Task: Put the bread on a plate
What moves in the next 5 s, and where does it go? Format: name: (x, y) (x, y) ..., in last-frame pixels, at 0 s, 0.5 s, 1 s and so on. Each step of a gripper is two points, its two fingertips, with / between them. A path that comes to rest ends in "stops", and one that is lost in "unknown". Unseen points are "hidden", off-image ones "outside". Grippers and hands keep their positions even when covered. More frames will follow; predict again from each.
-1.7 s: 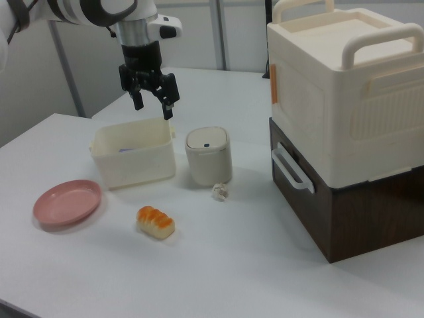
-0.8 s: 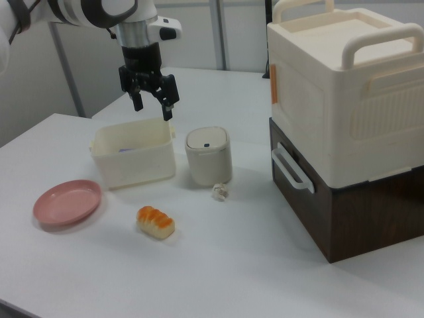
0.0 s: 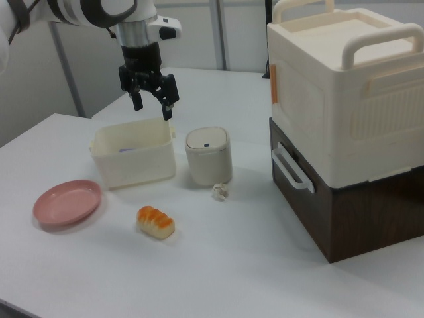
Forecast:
gripper: (168, 119)/(142, 111) (167, 117)/(140, 109) (161, 116)/(134, 109) (164, 121)/(136, 115) (167, 141)/(140, 137) (170, 176)/(144, 177) (162, 194)/(133, 204) (172, 197)/(142, 214) (170, 210)/(142, 228) (170, 222)/(151, 236) (165, 225)/(161, 227)

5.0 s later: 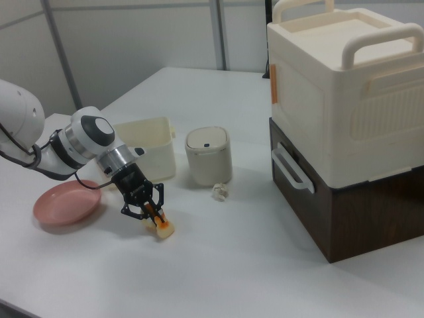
orange-topped bread roll: (157, 221) (146, 191) (135, 160) (106, 157) (89, 163) (82, 176) (74, 189) (72, 193) stops
gripper: (165, 225)/(161, 228) (165, 186)/(161, 188) (136, 168)/(133, 169) (105, 157)/(102, 157) (77, 168)/(75, 169) (68, 182)/(66, 182) (68, 189)/(61, 190) (68, 190)/(52, 195) (102, 178)/(80, 186) (127, 171)/(102, 181) (160, 133)/(127, 135)

